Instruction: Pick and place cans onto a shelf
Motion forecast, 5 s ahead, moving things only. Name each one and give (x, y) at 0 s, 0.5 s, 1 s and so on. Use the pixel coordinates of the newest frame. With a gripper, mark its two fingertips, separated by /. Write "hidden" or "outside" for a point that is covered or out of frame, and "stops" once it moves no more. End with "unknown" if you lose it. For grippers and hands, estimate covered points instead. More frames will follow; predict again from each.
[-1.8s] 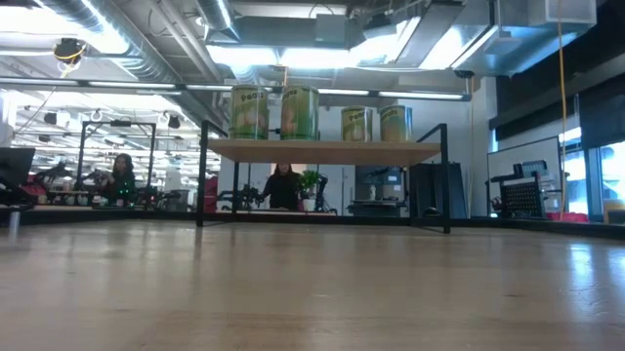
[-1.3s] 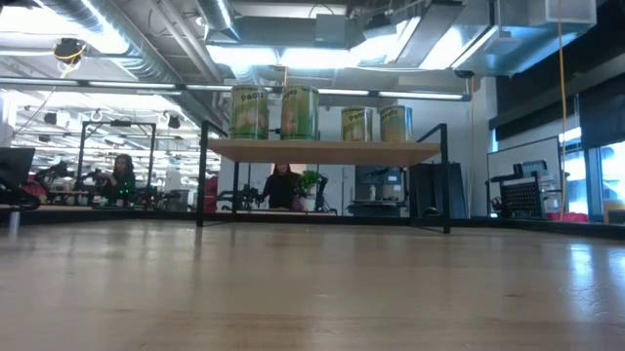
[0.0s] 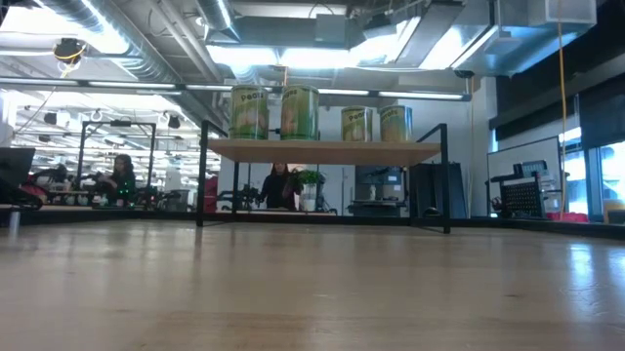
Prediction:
blue peas can: hidden hidden hidden hidden hidden hidden hidden (171, 104) (182, 161) (219, 185) (218, 186)
robot's left gripper: outside outside outside outside outside outside outside (166, 64)/(166, 64) (193, 133)/(193, 133) (218, 126)/(220, 120) (217, 44)/(217, 35)

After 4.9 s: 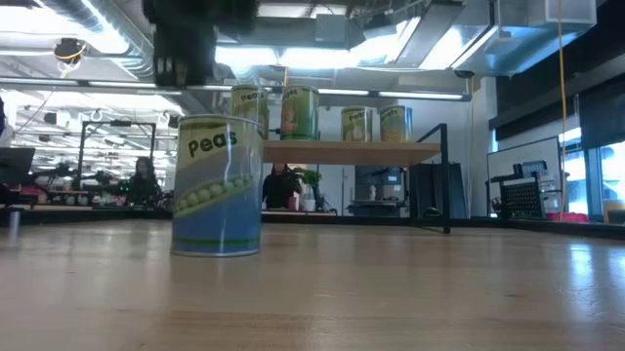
blue peas can: (218, 186) (218, 186) (218, 186) (218, 186) (218, 186) (218, 186) (218, 186) (216, 186) (205, 186) (202, 185) (225, 187)
robot's left gripper: (214, 74)/(216, 66) outside outside outside outside outside outside outside outside outside outside
robot's right gripper: outside outside outside/(321, 0) (296, 41)/(294, 42) (282, 61)/(278, 62) (275, 51)/(268, 53) (274, 43)/(253, 43) (259, 96)/(238, 94) (253, 139)/(233, 136) (236, 142)/(232, 142) (249, 131)/(247, 130)

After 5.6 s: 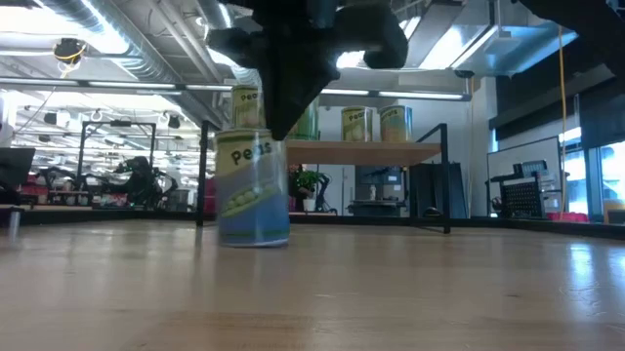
blue peas can: (252, 188) (264, 98) (300, 90) (336, 81) (356, 97) (358, 112) stops
robot's right gripper: (277, 134)/(274, 134) (292, 52)/(290, 52) (340, 8)/(338, 8) (359, 35)/(358, 35) (359, 64)/(359, 64) (362, 93)/(362, 93) (360, 90)/(359, 90) (364, 56)/(361, 57) outside outside outside

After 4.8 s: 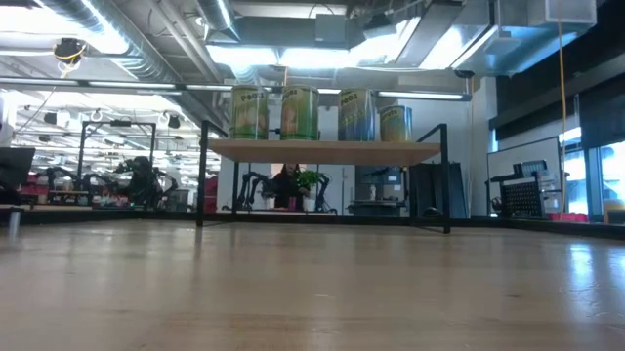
robot's right gripper: outside outside outside outside outside outside outside outside (561, 80)/(561, 80) (461, 104)/(461, 104) (456, 138)/(456, 138)

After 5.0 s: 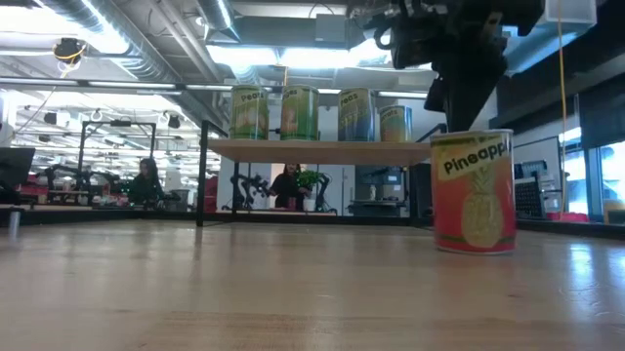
robot's left gripper: outside outside outside outside (384, 4)/outside outside outside outside stops
robot's right gripper: (456, 138)/(456, 138) (454, 122)/(451, 127) outside outside outside outside/(513, 8) (483, 81)/(474, 89) (475, 123)/(472, 129) (474, 134)/(470, 141) (462, 131)/(459, 138) (476, 145)/(472, 150)

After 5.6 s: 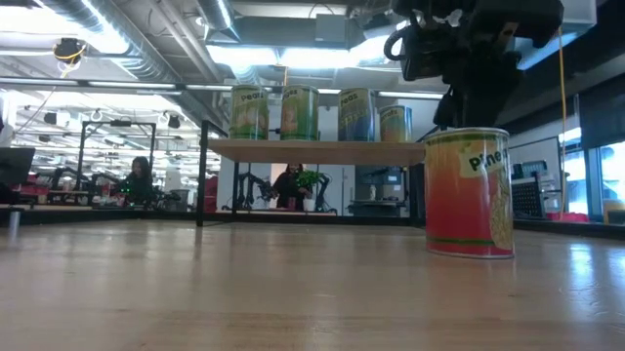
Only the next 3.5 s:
red pineapple can: (469, 193) (490, 181) (559, 182) (605, 185) stops
robot's right gripper: (472, 160)/(468, 165) (457, 165)/(456, 165) (453, 145)/(452, 145) (495, 88)/(495, 88) (588, 11)/(561, 37) (560, 40)/(535, 67) (585, 100)/(549, 118) (576, 124)/(541, 138)

